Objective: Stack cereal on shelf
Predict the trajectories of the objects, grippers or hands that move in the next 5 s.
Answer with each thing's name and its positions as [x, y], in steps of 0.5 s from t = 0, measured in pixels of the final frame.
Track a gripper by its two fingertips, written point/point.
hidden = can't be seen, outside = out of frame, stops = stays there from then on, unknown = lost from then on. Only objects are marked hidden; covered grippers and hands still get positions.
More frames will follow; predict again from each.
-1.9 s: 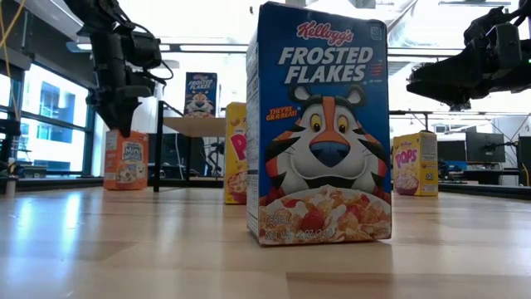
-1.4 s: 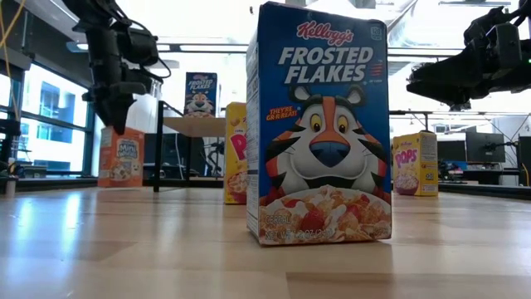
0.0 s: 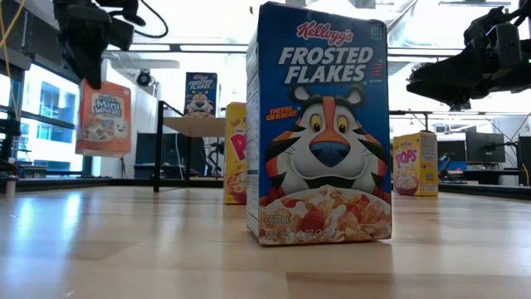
orange Mini-Wheats cereal box: [104, 118] [146, 102] [197, 83] [228, 75] [245, 80] [261, 85] [260, 91] [259, 96] stops
robot's left gripper: [98, 94]/[100, 89] [133, 80]/[133, 72] [182, 62]/[181, 55] [218, 52]/[218, 48] [235, 50]/[233, 51] [248, 63]/[247, 65] [248, 77]/[246, 77] [249, 81]/[247, 81] [251, 80]/[248, 81] [251, 78]/[249, 80] [244, 71]/[244, 72]

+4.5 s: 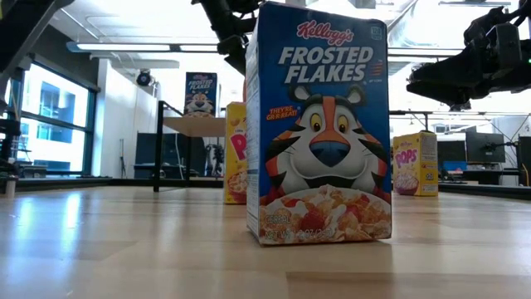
robot's left gripper: [251, 78]/[249, 80] [244, 71]/[244, 72] [243, 39]/[243, 36] [221, 37]/[220, 30] [191, 43]/[190, 33] [167, 52]/[166, 40] [159, 53]/[158, 41] stops
robot's right gripper: [412, 75]/[405, 87] [412, 75]/[405, 87] [412, 75]/[405, 87] [412, 75]/[405, 87] [412, 75]/[405, 87] [414, 65]/[405, 82] [418, 16]/[412, 34] [418, 24]/[427, 34] [414, 20]/[427, 33] [404, 42]/[416, 58] [394, 82]/[413, 90]

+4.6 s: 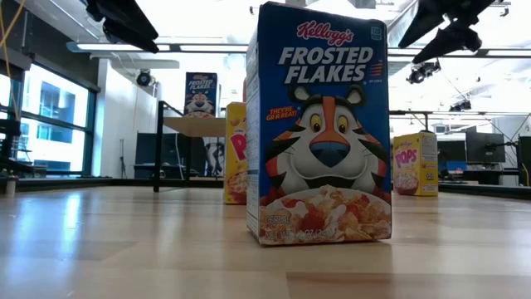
yellow Corn Pops cereal box: [415, 164] [415, 164] [415, 164] [415, 164] [415, 164] [416, 164] [417, 164] [415, 156] [412, 136] [396, 88] [379, 41]
robot's right gripper: [398, 48]/[411, 62] [400, 91]/[420, 98] [403, 106]/[424, 112] [402, 127]/[423, 130] [403, 142]/[424, 143] [408, 145]/[422, 145] [409, 145]/[421, 145] [411, 145]/[421, 145] [408, 119]/[418, 120] [400, 70]/[409, 71] [385, 25]/[393, 28]

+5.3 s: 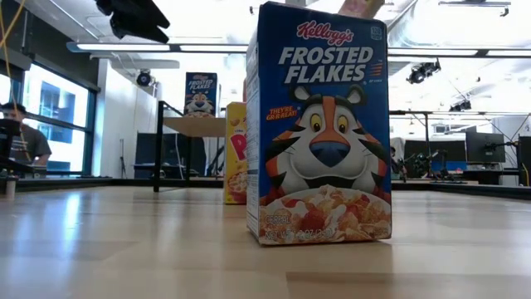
yellow Corn Pops cereal box: [357, 9] [331, 19] hidden hidden hidden hidden hidden hidden hidden hidden hidden
robot's right gripper: outside/[371, 5] [342, 4]/[345, 11] [332, 29]/[332, 34] [331, 57]/[329, 58] [333, 63]/[330, 63] [332, 62]/[329, 63] [333, 63]/[331, 64] [330, 71]/[328, 71] [330, 76]/[327, 75] stops

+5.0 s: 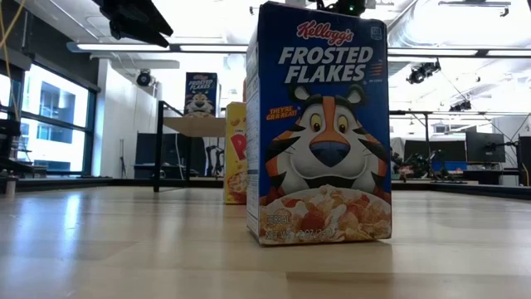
robot's left gripper: [169, 45]/[173, 35] [169, 45]/[173, 35] [169, 45]/[173, 35] [169, 45]/[173, 35] [169, 45]/[173, 35] [169, 45]/[173, 35] [168, 40]/[166, 22] [160, 9]/outside outside outside outside
robot's right gripper: [328, 76]/[326, 76] [328, 66]/[326, 65] [330, 43]/[330, 45] [348, 34]/[347, 39] [374, 41]/[375, 47] [373, 50]/[376, 58] [363, 39]/[366, 50] stops

